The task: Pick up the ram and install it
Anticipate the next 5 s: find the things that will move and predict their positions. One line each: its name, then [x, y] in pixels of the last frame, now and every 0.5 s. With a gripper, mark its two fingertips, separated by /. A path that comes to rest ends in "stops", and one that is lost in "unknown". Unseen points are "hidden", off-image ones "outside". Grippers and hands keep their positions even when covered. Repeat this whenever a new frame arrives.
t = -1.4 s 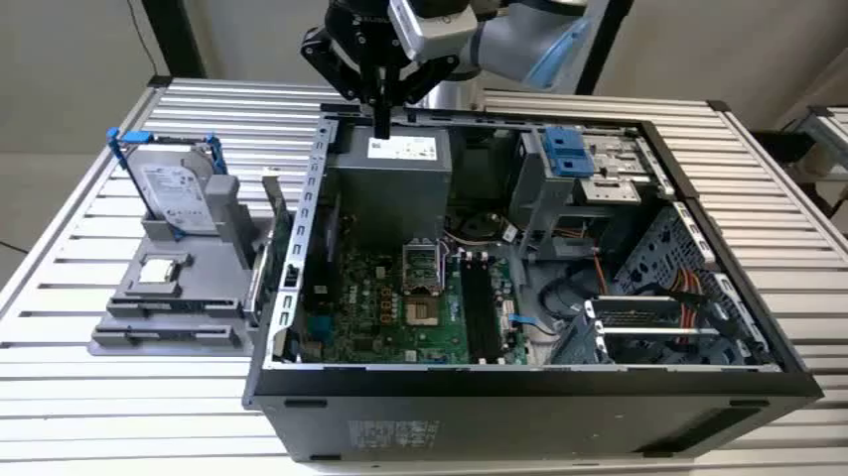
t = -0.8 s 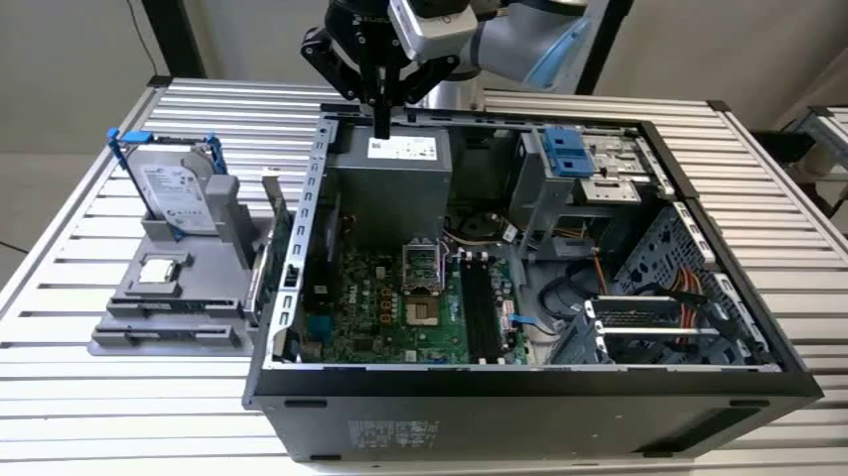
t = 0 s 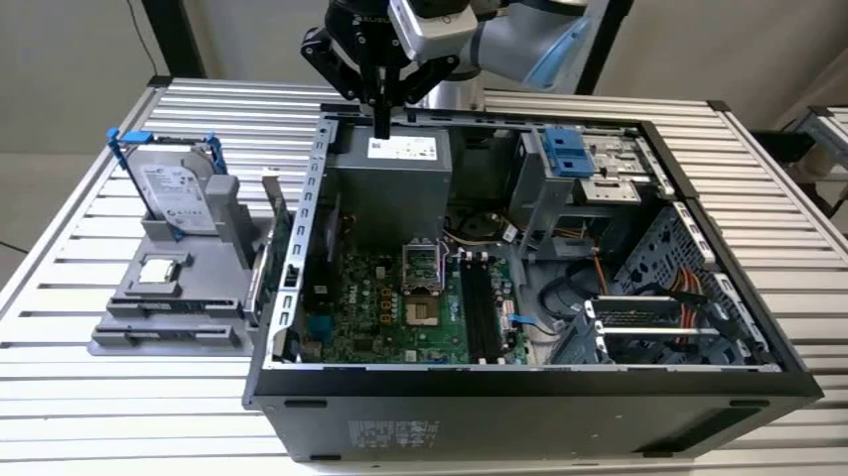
gripper: [385, 133]/[385, 133] [384, 133]/[384, 133] [384, 133]/[384, 133] [382, 133]/[382, 133] [378, 133]/[378, 133] [375, 133]/[375, 133] [366, 133]/[366, 133] [359, 132]/[359, 132] [350, 132]/[350, 132] [342, 132]/[342, 132] [335, 132]/[335, 132]

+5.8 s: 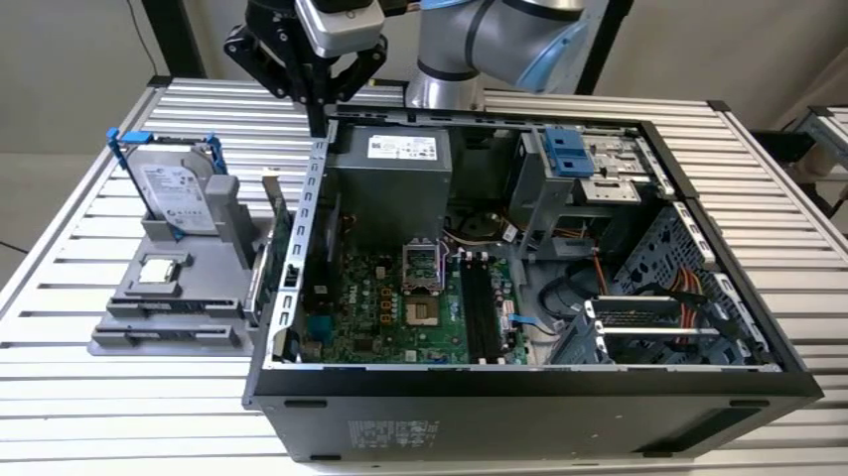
gripper: [323, 131]/[323, 131] [315, 131]/[315, 131] [306, 131]/[306, 131] [297, 130]/[297, 130] [288, 130]/[288, 130] [278, 130]/[278, 130] [268, 129]/[268, 129] [258, 129]/[258, 129] [248, 129]/[248, 129] [237, 129]/[237, 129] [226, 128]/[226, 128]

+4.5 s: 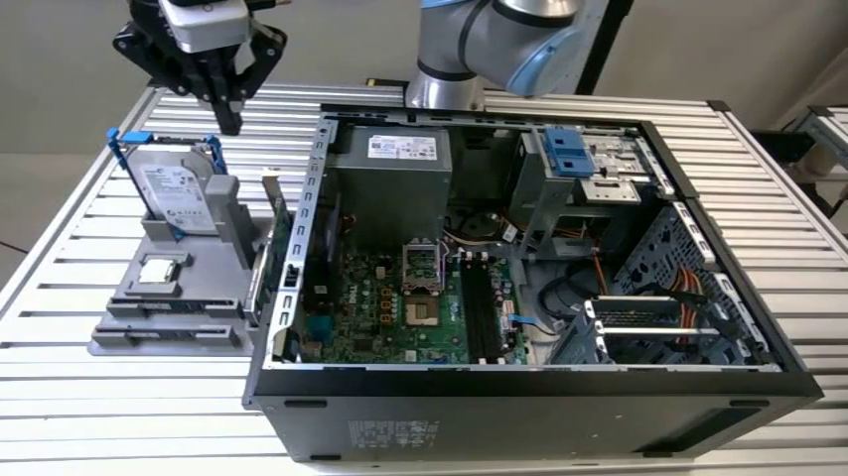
gripper: [237, 129]/[237, 129] [226, 128]/[226, 128] [214, 128]/[214, 128] [203, 127]/[203, 127] [194, 127]/[194, 127] [185, 127]/[185, 127] [174, 126]/[174, 126] [163, 126]/[163, 126] [152, 126]/[152, 126] [144, 126]/[144, 126] [140, 125]/[140, 125]

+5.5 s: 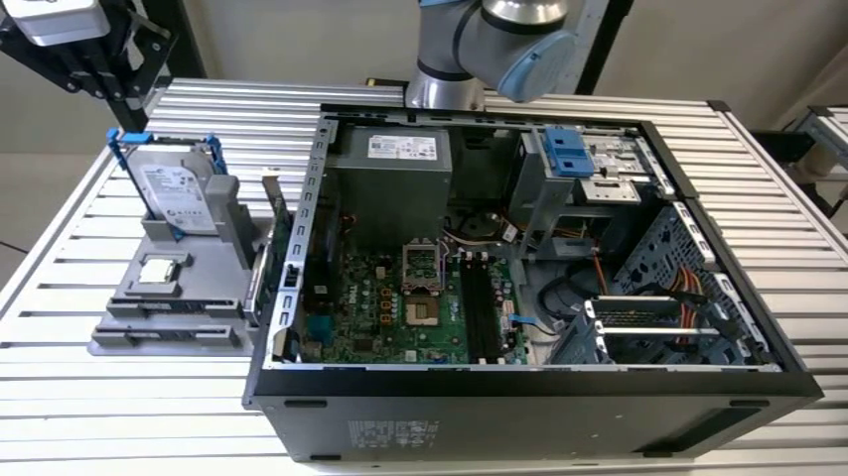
gripper: [138, 125]/[138, 125] [138, 126]/[138, 126] [135, 130]/[135, 130] [132, 134]/[132, 134] [129, 138]/[129, 138] [125, 143]/[125, 143] [121, 150]/[121, 150] [116, 157]/[116, 157] [111, 165]/[111, 165] [107, 171]/[107, 171] [103, 175]/[103, 175]

